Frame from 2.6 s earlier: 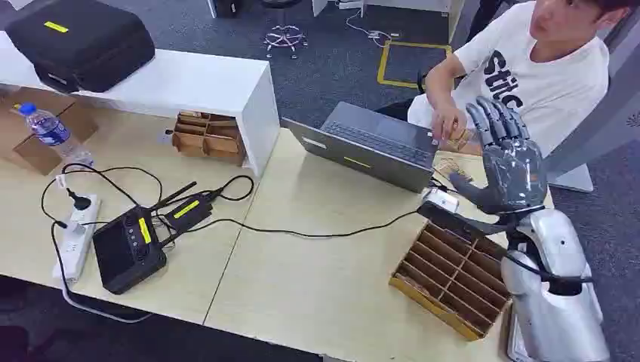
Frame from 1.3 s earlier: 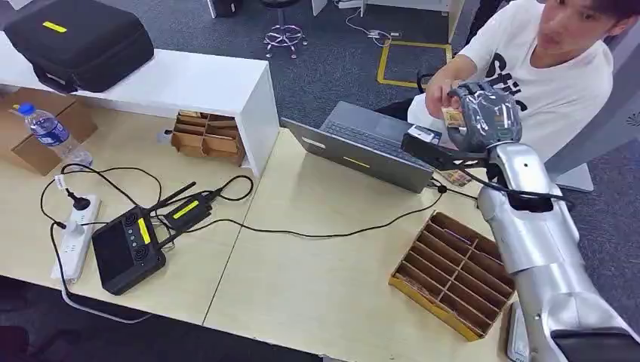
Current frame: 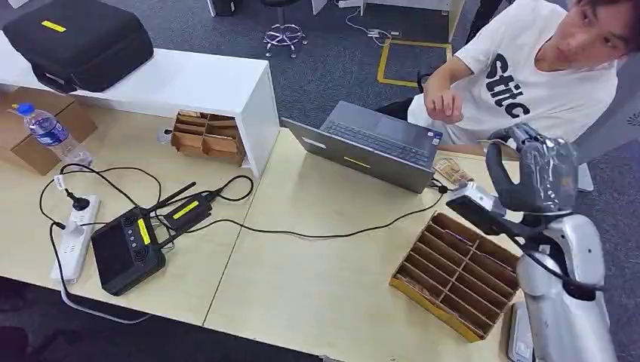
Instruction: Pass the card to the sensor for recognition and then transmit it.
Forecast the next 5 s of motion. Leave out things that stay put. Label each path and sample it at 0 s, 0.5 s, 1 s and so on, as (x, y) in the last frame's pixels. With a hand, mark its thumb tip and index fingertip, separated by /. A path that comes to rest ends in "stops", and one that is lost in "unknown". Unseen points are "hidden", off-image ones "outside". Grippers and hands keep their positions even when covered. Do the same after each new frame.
yellow printed card: (502, 145) (584, 260) (570, 295) (549, 314) (538, 321) (536, 324) (541, 287) (508, 178) (452, 110) hidden hidden
right robot hand: (494, 146)/(508, 136) (580, 259)/(582, 249) (563, 290)/(561, 279) (535, 309)/(535, 298) (528, 316)/(525, 306) (524, 319)/(522, 310) (528, 280)/(527, 272) (494, 176)/(493, 165) (442, 114)/(440, 99) (413, 116)/(410, 90) (405, 140)/(406, 96)
human hand on the left: (457, 113)/(448, 113) (417, 95)/(409, 97) (386, 98)/(375, 103) outside outside outside outside (419, 97)/(404, 105) (442, 95)/(429, 102) (441, 100)/(430, 104) (454, 113)/(442, 119)

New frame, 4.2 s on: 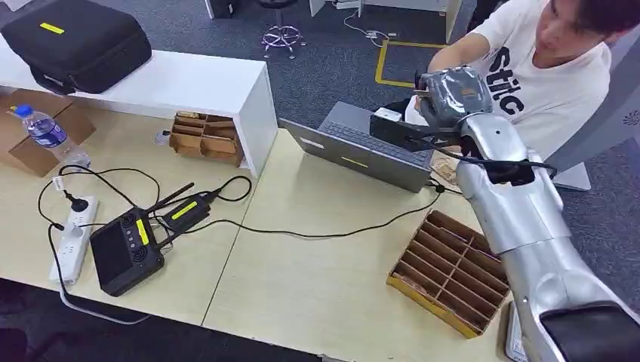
yellow printed card: (430, 99) hidden hidden (452, 164) (454, 168) stops
right robot hand: (424, 104)/(421, 87) (406, 125)/(403, 91) (418, 154)/(425, 102) (451, 189)/(474, 118) (469, 223)/(505, 150) (462, 269)/(485, 202) (455, 277)/(473, 213) (449, 274)/(466, 212) (462, 265)/(480, 201) (479, 260)/(506, 201) (490, 258)/(517, 203)
human hand on the left: (433, 94)/(422, 98) (447, 103)/(436, 108) (457, 125)/(444, 132) (464, 155)/(448, 165) (471, 169)/(455, 178) (469, 176)/(462, 184) stops

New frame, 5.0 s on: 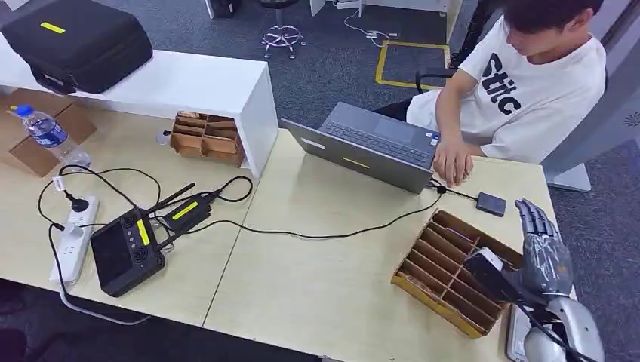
yellow printed card: hidden (503, 255) (505, 249) (505, 249) (512, 229) (493, 205) (475, 181) (456, 157) (455, 168) stops
right robot hand: (490, 258)/(517, 203) (496, 253)/(503, 229) (505, 246)/(503, 237) (505, 246)/(503, 237) (516, 224)/(514, 215) (503, 215)/(507, 192) (489, 205)/(500, 169) (476, 196)/(493, 146) (480, 198)/(532, 150) outside outside
human hand on the left: (470, 172)/(458, 183) (469, 172)/(458, 183) (469, 172)/(458, 183) (474, 166)/(463, 180) (477, 203)/(469, 212) (472, 189)/(464, 195) (468, 174)/(460, 179) (463, 160)/(455, 162) (462, 172)/(447, 175) (463, 173)/(446, 175) (450, 158)/(430, 159)

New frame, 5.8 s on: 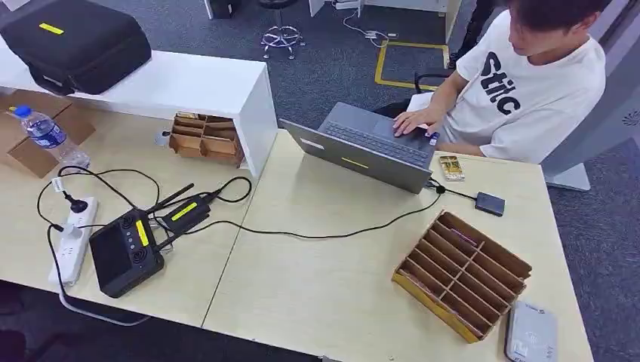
human hand on the left: (429, 133)/(405, 133) (435, 127)/(416, 129) (440, 114)/(430, 120) (425, 107)/(416, 112) (411, 109)/(402, 116) (403, 108)/(393, 115) (401, 108)/(391, 114) (414, 110)/(405, 117) (412, 111)/(403, 119) (407, 111)/(396, 118) (400, 110)/(390, 117)

